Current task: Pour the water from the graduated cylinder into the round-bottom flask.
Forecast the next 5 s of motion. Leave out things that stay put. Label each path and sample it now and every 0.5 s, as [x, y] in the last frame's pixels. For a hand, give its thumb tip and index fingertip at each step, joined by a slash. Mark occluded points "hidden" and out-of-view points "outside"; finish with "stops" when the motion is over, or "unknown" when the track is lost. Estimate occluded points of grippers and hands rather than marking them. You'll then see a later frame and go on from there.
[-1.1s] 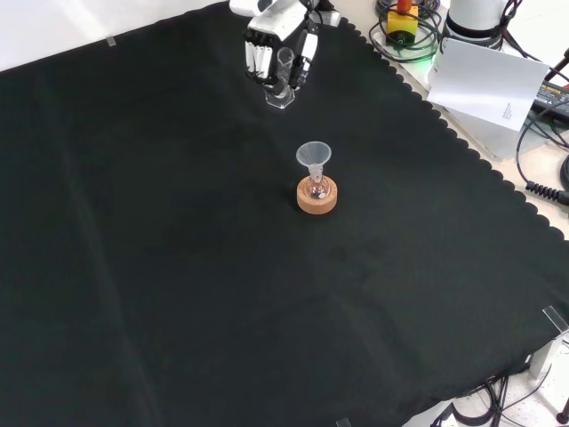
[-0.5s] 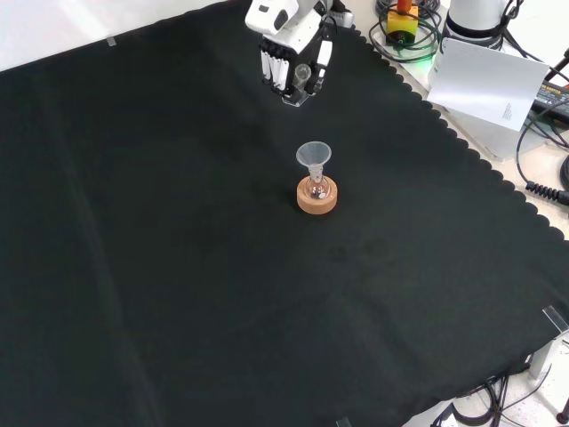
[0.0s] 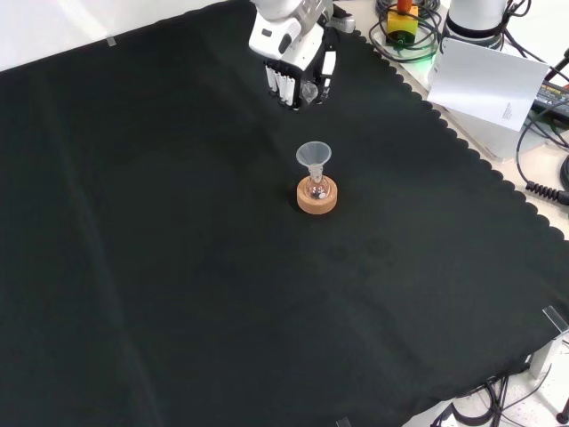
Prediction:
clear graduated cylinder: [304, 93] [305, 98] [307, 102] [309, 105] [310, 107] [309, 109] [310, 110] [312, 113] [313, 114] [312, 111] [310, 108]
white five-fingered robot hand: [318, 99]/[297, 105] [318, 103]/[298, 113] [318, 105]/[300, 117] [320, 106]/[303, 119] [320, 107]/[303, 121] [319, 108]/[303, 122] [320, 109]/[303, 123] [322, 110]/[305, 125] [323, 109]/[306, 125] [322, 105]/[305, 121] [320, 102]/[303, 118]

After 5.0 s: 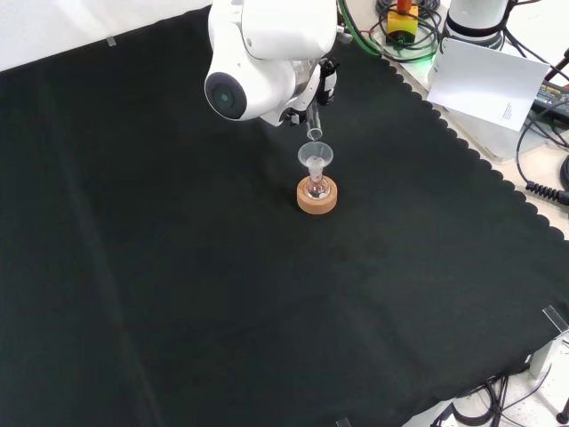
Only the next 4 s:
clear graduated cylinder: [310, 108] [313, 112] [314, 113] [314, 113] [315, 112] [315, 112] [316, 111] [312, 106] [303, 96]

